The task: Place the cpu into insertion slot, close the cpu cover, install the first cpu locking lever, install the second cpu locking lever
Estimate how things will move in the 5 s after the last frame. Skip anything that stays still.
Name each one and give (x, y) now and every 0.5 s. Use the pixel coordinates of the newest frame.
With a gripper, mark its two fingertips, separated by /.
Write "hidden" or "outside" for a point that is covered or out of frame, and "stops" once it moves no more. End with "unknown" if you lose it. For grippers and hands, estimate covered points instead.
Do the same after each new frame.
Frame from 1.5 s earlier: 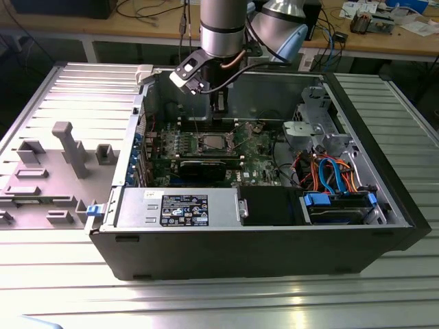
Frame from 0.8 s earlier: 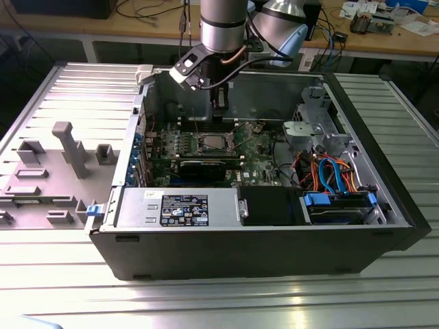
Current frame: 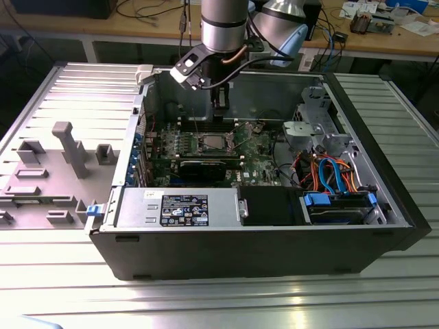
gripper: (217, 121)/(217, 121) (217, 121)/(217, 121) (218, 121)/(218, 121) (218, 121)/(218, 121) (221, 122)/(221, 121) (222, 122)/(222, 121) (223, 122)/(223, 121) (225, 122)/(225, 121) stops

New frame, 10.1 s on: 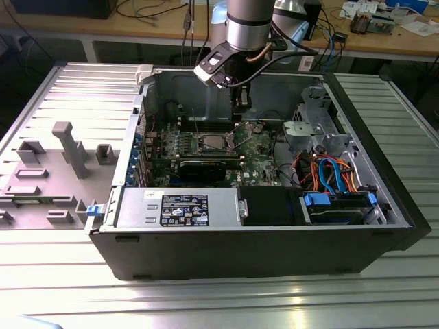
gripper: (235, 120)/(235, 120) (236, 120)/(236, 120) (236, 120)/(236, 120) (237, 120)/(237, 120) (238, 120)/(238, 120) (239, 120)/(239, 120) (240, 120)/(240, 120) (241, 120)/(241, 120) stops

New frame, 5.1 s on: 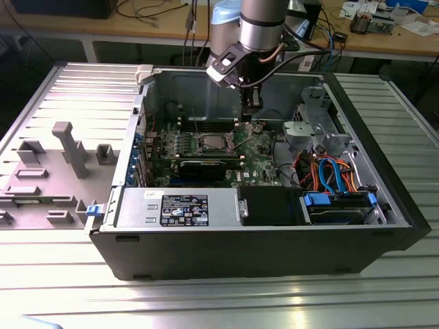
gripper: (245, 120)/(245, 120) (246, 120)/(245, 120) (246, 120)/(246, 120) (247, 120)/(247, 120) (248, 120)/(248, 120) (249, 120)/(249, 120) (250, 120)/(250, 120) (251, 121)/(251, 120) (252, 121)/(252, 120) stops

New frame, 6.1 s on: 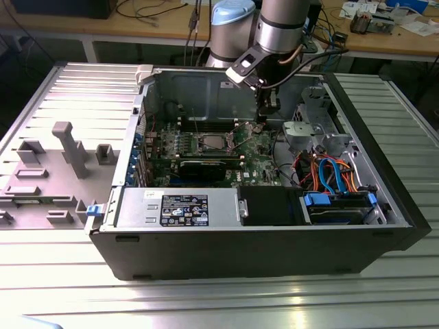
gripper: (259, 121)/(259, 121) (260, 121)/(260, 121) (260, 121)/(260, 121) (260, 122)/(260, 122) (260, 122)/(260, 122) (259, 125)/(259, 125) (258, 127)/(257, 127) (257, 129)/(257, 128) (253, 129)/(253, 128) stops

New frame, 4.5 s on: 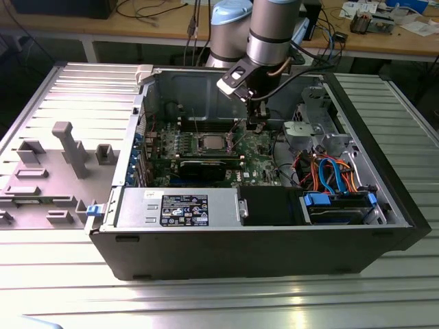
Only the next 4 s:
gripper: (250, 128)/(250, 128) (250, 128)/(250, 128) (249, 128)/(249, 128) (248, 128)/(248, 128) (248, 128)/(248, 128) (248, 128)/(248, 128) (243, 128)/(243, 128) stops

